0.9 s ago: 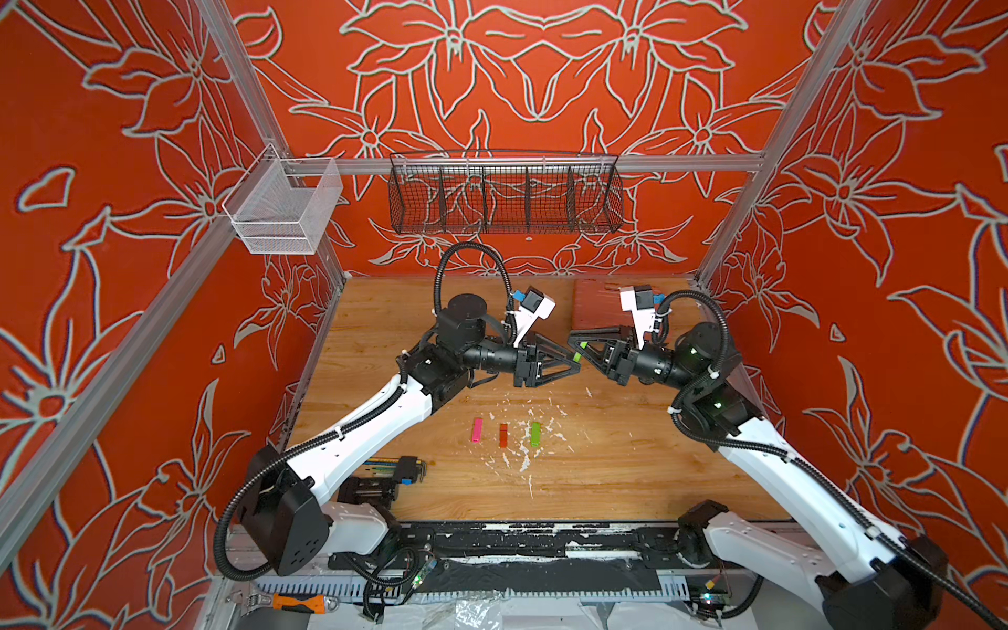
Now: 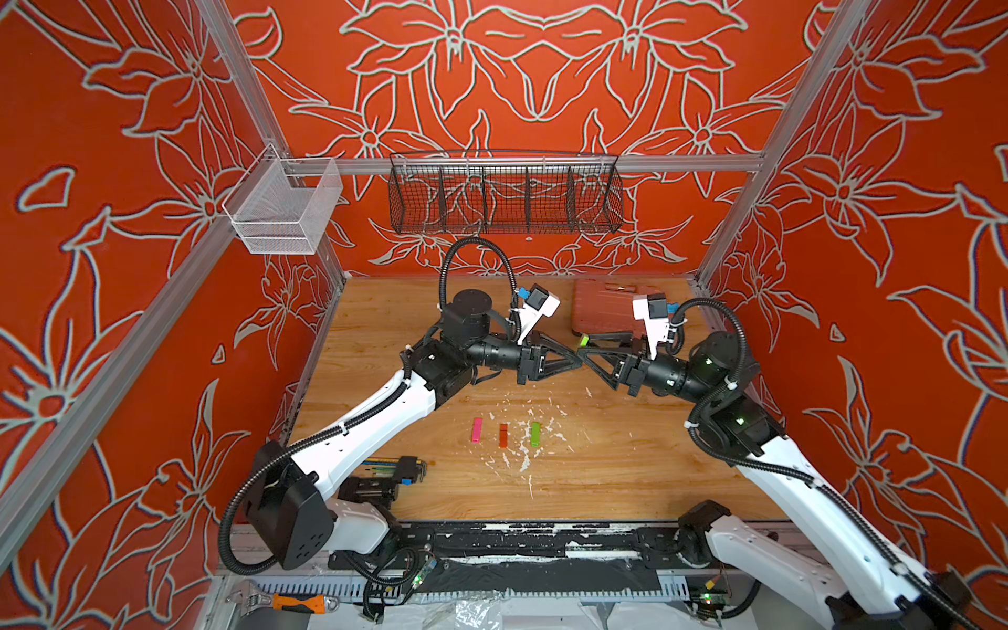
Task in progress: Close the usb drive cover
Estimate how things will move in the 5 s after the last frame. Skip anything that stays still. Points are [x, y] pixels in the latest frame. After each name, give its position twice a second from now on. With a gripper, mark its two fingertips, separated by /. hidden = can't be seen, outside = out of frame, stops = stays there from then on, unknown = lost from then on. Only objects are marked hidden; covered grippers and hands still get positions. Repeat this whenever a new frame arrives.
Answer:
robot's left gripper: [579, 360]/[580, 363] [579, 361]/[580, 364] [579, 361]/[580, 364] [579, 361]/[580, 364] [582, 357]/[583, 360] [583, 351]/[584, 353] [587, 343]/[588, 345] [581, 338]/[582, 340] [564, 353]/[567, 354] [518, 426]/[524, 428] [482, 391]/[519, 402]
robot's right gripper: [578, 350]/[583, 338] [577, 338]/[583, 326] [577, 338]/[581, 325] [577, 334]/[579, 326] [578, 330]/[580, 326] [577, 332]/[581, 329] [577, 326]/[581, 325] [580, 341]/[590, 337] [606, 354]/[623, 351] [606, 388]/[628, 388] [618, 377]/[644, 377]

